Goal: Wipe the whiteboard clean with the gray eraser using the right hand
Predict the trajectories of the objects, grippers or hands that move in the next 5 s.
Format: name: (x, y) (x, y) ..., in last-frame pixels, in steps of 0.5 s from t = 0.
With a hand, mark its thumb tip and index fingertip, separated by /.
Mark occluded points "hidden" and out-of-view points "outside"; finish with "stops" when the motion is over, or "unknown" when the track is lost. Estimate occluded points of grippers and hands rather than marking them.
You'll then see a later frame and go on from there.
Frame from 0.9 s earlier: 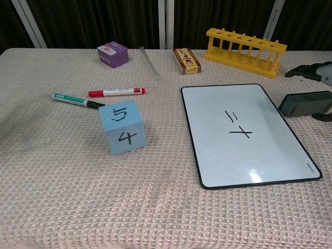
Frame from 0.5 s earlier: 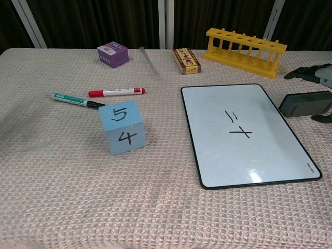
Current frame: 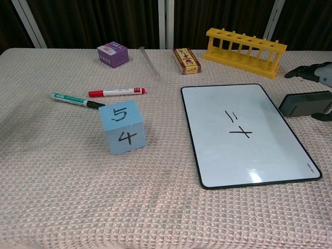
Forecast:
gray whiteboard eraser: (306, 104) (306, 103) (299, 96) (296, 93) (295, 93) (293, 90) (278, 97) (266, 128) (246, 129) (228, 103) (224, 95)
right robot hand: (312, 116)/(285, 76) (310, 103)/(285, 70) (303, 101)/(280, 70) (298, 100)/(276, 71) (294, 99)/(277, 78) (291, 96)/(278, 82) (279, 104)/(261, 87) (270, 137)/(247, 119) (250, 137)/(229, 121) (229, 110)/(213, 94) (225, 103)/(210, 87)

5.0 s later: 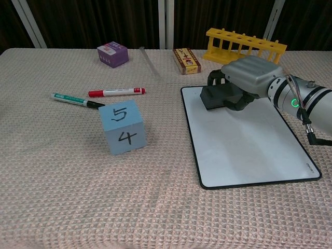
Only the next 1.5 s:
gray whiteboard eraser: (224, 95) (280, 92) (322, 109) (320, 113)
right robot hand: (225, 103)/(210, 87) (281, 101)/(264, 82) (327, 117)/(307, 93) (330, 129)/(300, 79)

